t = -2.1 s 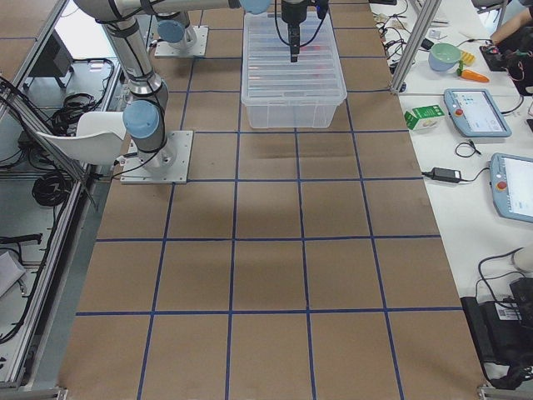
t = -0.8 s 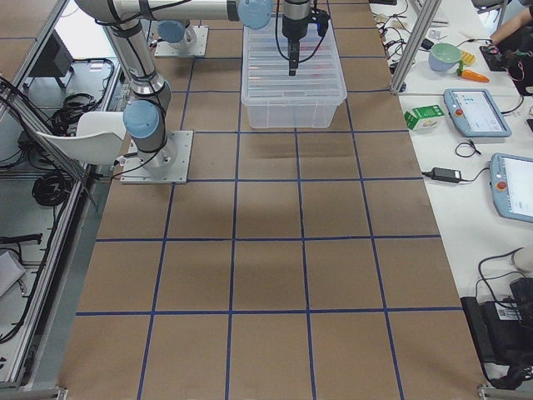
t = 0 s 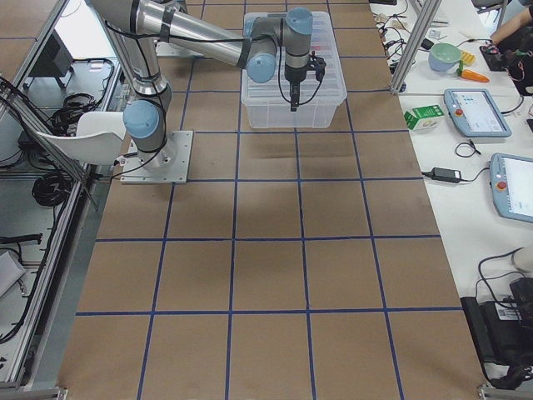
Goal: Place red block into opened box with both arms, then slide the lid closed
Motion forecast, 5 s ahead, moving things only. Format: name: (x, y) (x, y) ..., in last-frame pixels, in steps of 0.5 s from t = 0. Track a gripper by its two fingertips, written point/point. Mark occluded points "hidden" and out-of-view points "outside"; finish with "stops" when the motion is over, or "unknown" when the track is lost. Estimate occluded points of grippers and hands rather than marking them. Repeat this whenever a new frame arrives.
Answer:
clear plastic box lid: (292, 57) (293, 58) (293, 59) (294, 64) (295, 73) (294, 79) (294, 85) (294, 89) (294, 93) stops
left gripper: (294, 112)/(294, 107) (297, 115)/(297, 111) (299, 119)/(299, 115) (302, 126)/(302, 122) (304, 138)/(304, 133) (304, 146)/(304, 141) (302, 154)/(302, 149) (301, 159)/(301, 154) (300, 164)/(300, 159) (297, 158)/(297, 153) (292, 138)/(292, 133)

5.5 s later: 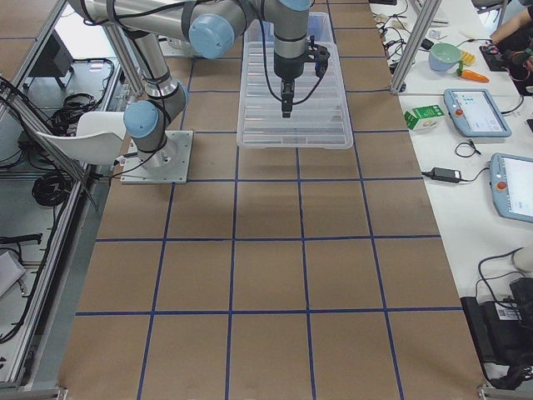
left gripper: (286, 118)/(286, 112) (289, 93)/(289, 88) (292, 70)/(292, 66) (292, 70)/(292, 66) (292, 70)/(292, 66) (293, 71)/(293, 66) (293, 72)/(293, 67) (295, 79)/(295, 75) (294, 106)/(296, 101) (293, 135)/(297, 129) (287, 156)/(292, 151)
right gripper: outside outside outside outside outside outside outside (284, 38)/(286, 34) (287, 41)/(289, 38) (290, 45)/(293, 42) (291, 46)/(296, 44)

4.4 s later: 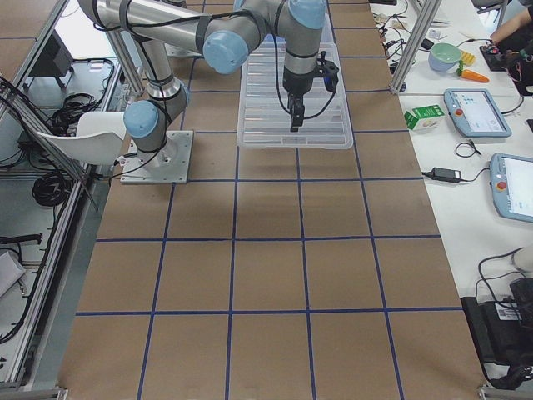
clear plastic box lid: (294, 95) (294, 95) (294, 95) (294, 95) (294, 94) (294, 84) (294, 74) (294, 65) (293, 59) stops
left gripper: (294, 132)/(298, 126) (288, 153)/(293, 148) (287, 172)/(292, 168) (289, 185)/(295, 182) (293, 176)/(298, 173) (296, 161)/(300, 158) (299, 146)/(302, 142) (302, 133)/(304, 129) (303, 125)/(305, 121) (306, 120)/(308, 115) (307, 102)/(309, 97)
right gripper: (290, 45)/(292, 42) (291, 46)/(295, 43) (291, 45)/(297, 43) (292, 39)/(298, 37) (298, 26)/(301, 23) outside outside outside outside outside outside

